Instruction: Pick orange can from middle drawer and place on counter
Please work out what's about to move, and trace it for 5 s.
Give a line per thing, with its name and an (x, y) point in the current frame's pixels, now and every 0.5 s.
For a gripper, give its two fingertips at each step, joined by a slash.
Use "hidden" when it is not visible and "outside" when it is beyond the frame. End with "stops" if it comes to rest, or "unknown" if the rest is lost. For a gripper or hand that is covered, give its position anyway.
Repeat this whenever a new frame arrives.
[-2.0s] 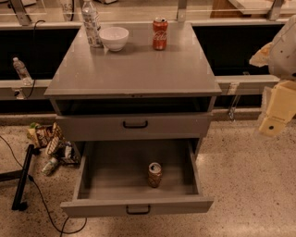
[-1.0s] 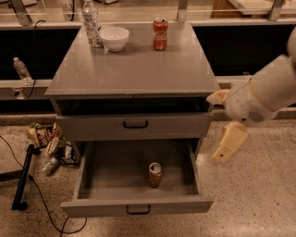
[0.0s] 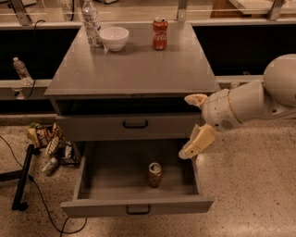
robot gripper with yellow fingers: (181, 156)/(185, 99) (177, 162)/(186, 110) (172, 170)/(185, 125) (169, 180)/(182, 136) (168, 186)/(181, 144) (158, 183)/(171, 144) (152, 181)/(166, 144) (150, 182)/(165, 147) (153, 186)/(167, 151) (149, 184)/(160, 156) (145, 182)/(152, 160)

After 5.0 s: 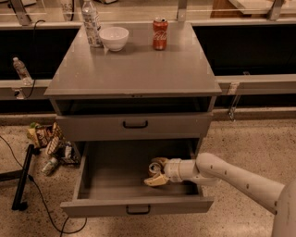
orange can: (154, 175) (154, 172) (162, 166) (171, 157) (174, 153) (178, 148) (186, 134) (188, 124) (186, 118) (187, 97) (186, 79)
robot gripper with yellow fingers: (145, 182)/(152, 160) (145, 174)/(148, 160) (153, 167)/(156, 153) (161, 156)/(163, 143) (165, 151)/(165, 138) (168, 147)/(168, 133) (174, 133)/(175, 118) (176, 121)/(177, 107) (173, 115)/(175, 101) (173, 93)/(176, 81) (173, 73)/(176, 62)

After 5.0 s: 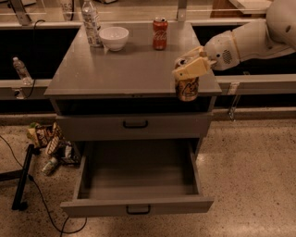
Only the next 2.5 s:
orange can: (186, 79) (182, 69) (178, 59) (177, 62) (175, 64) (176, 65)
robot gripper with yellow fingers: (173, 73)/(176, 62) (169, 62)/(174, 52) (165, 51)/(172, 42) (165, 54)/(171, 45) (163, 56)/(169, 47) (167, 64)/(179, 43)

